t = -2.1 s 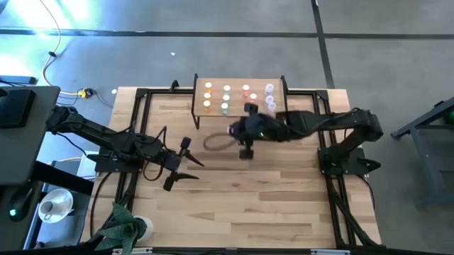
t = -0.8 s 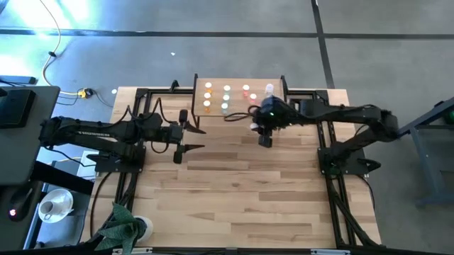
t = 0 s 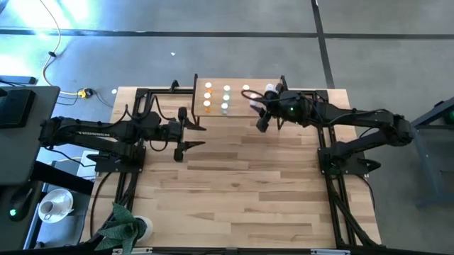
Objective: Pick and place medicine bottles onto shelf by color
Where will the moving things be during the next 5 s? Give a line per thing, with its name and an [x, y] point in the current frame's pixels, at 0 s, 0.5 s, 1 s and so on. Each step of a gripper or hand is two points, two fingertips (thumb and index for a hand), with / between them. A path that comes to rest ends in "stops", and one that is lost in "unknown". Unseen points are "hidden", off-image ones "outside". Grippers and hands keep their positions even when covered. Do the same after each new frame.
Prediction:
pink bottle with white cap: [254, 106] [257, 100] [259, 99] [257, 99] [256, 99] [255, 97] [255, 94] [253, 96] [251, 101] [248, 106] [247, 109]
robot's left gripper: [206, 130]/[206, 142] [206, 128]/[205, 139] [204, 119]/[205, 130] stops
robot's right gripper: [250, 106]/[253, 101] [254, 100]/[257, 96] [257, 99]/[260, 95] [257, 97]/[260, 93] [254, 98]/[258, 95] [253, 98]/[257, 95] [253, 93]/[257, 90] [251, 96]/[254, 92] [254, 94]/[257, 90] [248, 107]/[250, 103] [246, 109]/[249, 104]

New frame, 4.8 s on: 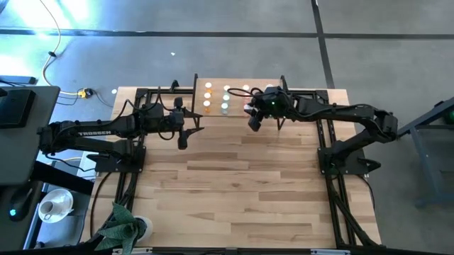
robot's left gripper: [202, 117]/[204, 127] [202, 117]/[204, 127] [202, 117]/[204, 127] [202, 117]/[204, 128] [202, 117]/[204, 128] [202, 117]/[204, 128] [202, 117]/[204, 128] [199, 115]/[200, 125] [173, 110]/[176, 121] [181, 122]/[182, 132] [183, 130]/[184, 139]
robot's right gripper: [244, 110]/[247, 106] [247, 109]/[249, 105] [247, 110]/[250, 103] [249, 104]/[253, 97] [266, 102]/[272, 95] [269, 109]/[275, 103] [267, 109]/[273, 103] [269, 106]/[275, 99] [274, 109]/[279, 102] [270, 123]/[274, 115] [280, 125]/[284, 118]

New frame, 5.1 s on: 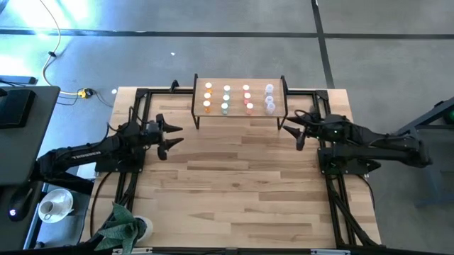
human hand: outside outside outside outside outside outside outside outside outside [12, 207]/[22, 210] [19, 193]/[29, 192]
robot's right gripper: [282, 126]/[286, 119] [283, 135]/[285, 128] [282, 141]/[284, 134] stops

